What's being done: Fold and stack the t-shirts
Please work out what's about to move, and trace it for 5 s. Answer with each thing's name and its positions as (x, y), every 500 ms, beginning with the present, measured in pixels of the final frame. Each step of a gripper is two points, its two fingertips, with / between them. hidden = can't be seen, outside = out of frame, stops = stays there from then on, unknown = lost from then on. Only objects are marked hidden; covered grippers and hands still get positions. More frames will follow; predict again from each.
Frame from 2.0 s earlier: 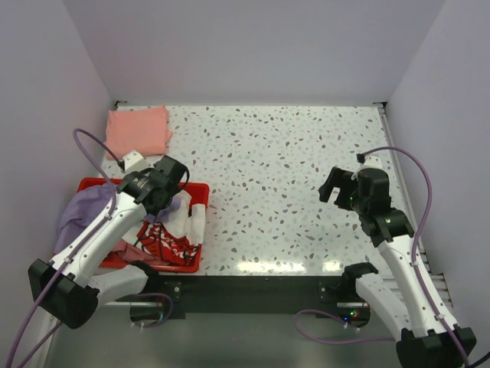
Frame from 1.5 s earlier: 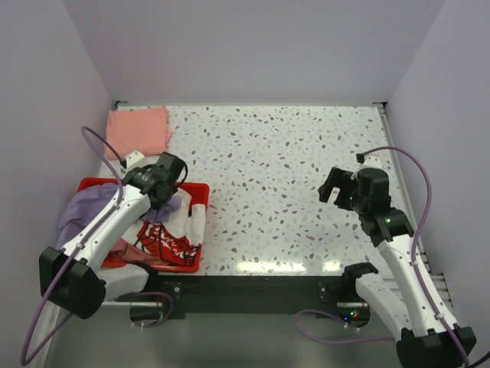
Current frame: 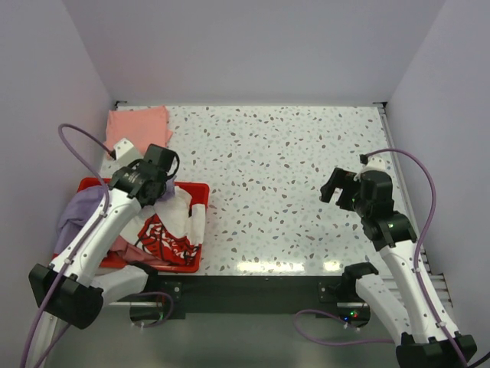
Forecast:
purple t-shirt: (103, 209) (121, 175) (203, 144) (253, 132) (296, 129) (298, 148) (286, 167) stops
robot's left gripper: (147, 185)/(149, 184) (157, 130)/(159, 128) (247, 90)/(248, 90) (298, 80)/(299, 81) (315, 60)/(315, 60) (288, 119)/(292, 120) (235, 155)/(260, 156) (221, 166)/(240, 161) (239, 159)/(253, 155) (253, 164)/(253, 164) (250, 162)/(250, 162)
robot's right gripper: (322, 188)/(348, 194) (322, 188)/(348, 194) (323, 188)/(349, 194) (326, 187)/(353, 193) (330, 186)/(357, 193) (330, 188)/(356, 195) (328, 191)/(354, 198) (323, 192)/(349, 199) (325, 191)/(351, 199) (325, 192)/(352, 200) (322, 173)/(346, 184)

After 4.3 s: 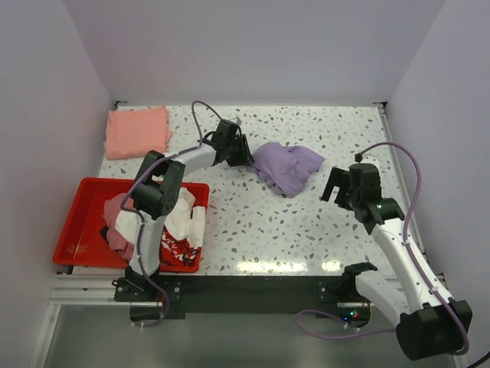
purple t-shirt: (286, 167) (286, 167) (286, 167) (283, 167) (285, 155) (291, 138) (290, 167) (283, 166) (285, 162) stops
robot's left gripper: (246, 164)/(254, 162) (250, 165)/(250, 165) (249, 161)/(250, 161) (248, 161)/(249, 161) (240, 143)/(240, 143) (217, 103)/(217, 103) (216, 111)/(216, 111) (225, 130)/(246, 128) (212, 135)/(236, 132) (196, 159)/(221, 155) (193, 161)/(218, 156)
robot's right gripper: (325, 192)/(352, 200) (325, 188)/(351, 197) (317, 149)/(336, 160) (315, 158)/(316, 159) (329, 131)/(329, 131) (372, 106)/(372, 106) (405, 112)/(406, 112) (337, 142)/(360, 149) (331, 148)/(356, 156) (296, 195)/(321, 198) (291, 213)/(305, 214)

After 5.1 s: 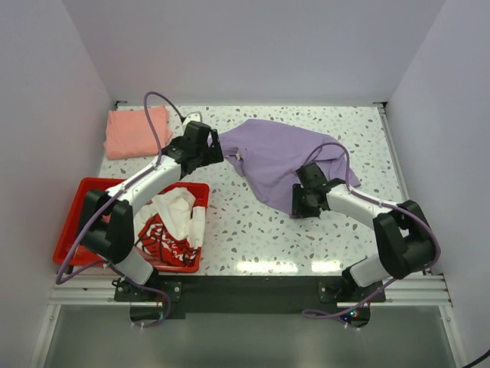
purple t-shirt: (285, 162) (285, 162) (280, 165) (278, 167) stops
robot's left gripper: (193, 161)/(218, 156) (200, 163)/(225, 157) (203, 163)/(227, 158) (217, 173)/(242, 171) (229, 214)/(253, 216) (239, 229)/(252, 231) (249, 220)/(249, 220) (223, 199)/(223, 199) stops
robot's right gripper: (292, 214)/(302, 215) (292, 213)/(292, 213) (253, 225)/(253, 225) (246, 217)/(268, 217) (312, 187)/(337, 196) (318, 194)/(343, 202) (319, 196)/(344, 204) (322, 204)/(345, 213) (310, 208)/(324, 211) (312, 210)/(321, 211) (323, 208)/(323, 208)

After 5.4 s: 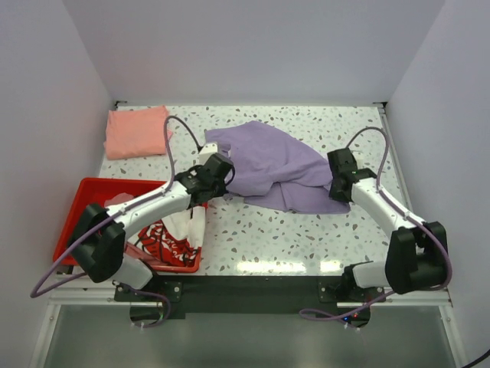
purple t-shirt: (276, 168) (281, 162) (278, 140) (288, 153) (293, 179) (284, 200) (283, 205) stops
robot's left gripper: (219, 187)/(219, 187) (215, 121)/(215, 121) (178, 62)/(179, 62) (140, 45)/(140, 45) (181, 29)/(181, 29) (219, 113)/(239, 113) (213, 101)/(238, 100) (229, 146)/(254, 147) (229, 152)/(249, 151) (233, 146)/(243, 145) (240, 144)/(241, 144)
robot's right gripper: (341, 198)/(341, 198) (368, 145)/(368, 145) (430, 98)/(430, 98) outside (482, 96)/(482, 96) (362, 134)/(384, 136) (354, 132)/(381, 137) (332, 165)/(358, 170) (329, 173)/(354, 178) stops

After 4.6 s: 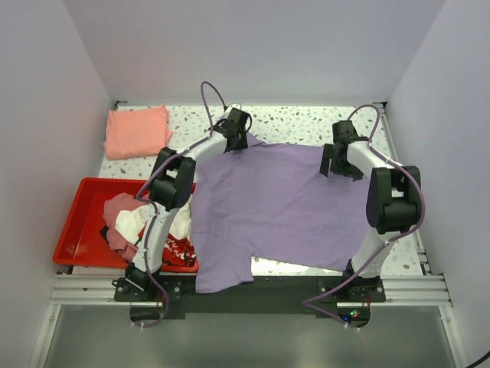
robot's left gripper: (235, 146)/(243, 145) (242, 143)/(242, 143) (248, 131)/(248, 131) (250, 123)/(267, 122) (243, 117)/(265, 116) (242, 125)/(264, 122) (242, 129)/(262, 125) (248, 120)/(268, 115) (254, 116)/(271, 109) (259, 119)/(276, 112) (267, 124)/(285, 118)

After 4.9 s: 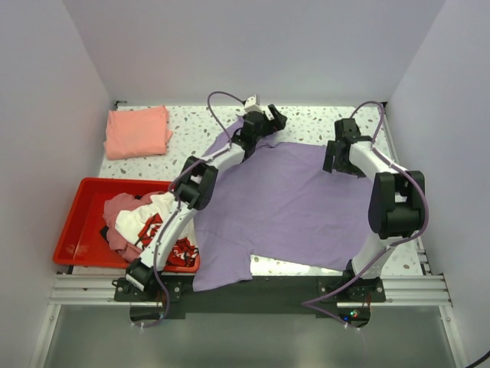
robot's left gripper: (268, 124)/(285, 118) (252, 117)/(273, 113) (240, 117)/(261, 113) (234, 136)/(255, 130) (223, 145)/(244, 139) (219, 132)/(241, 125) (219, 134)/(240, 127) (224, 126)/(244, 118) (233, 112)/(251, 103) (230, 118)/(252, 112) (233, 163)/(256, 163)
robot's right gripper: (333, 171)/(358, 176) (332, 172)/(357, 176) (332, 172)/(357, 176) (333, 172)/(358, 176) (333, 171)/(359, 176) (333, 171)/(359, 176) (334, 171)/(360, 176) (334, 172)/(360, 176) (334, 172)/(360, 176) (328, 170)/(353, 176) (320, 185)/(344, 192)

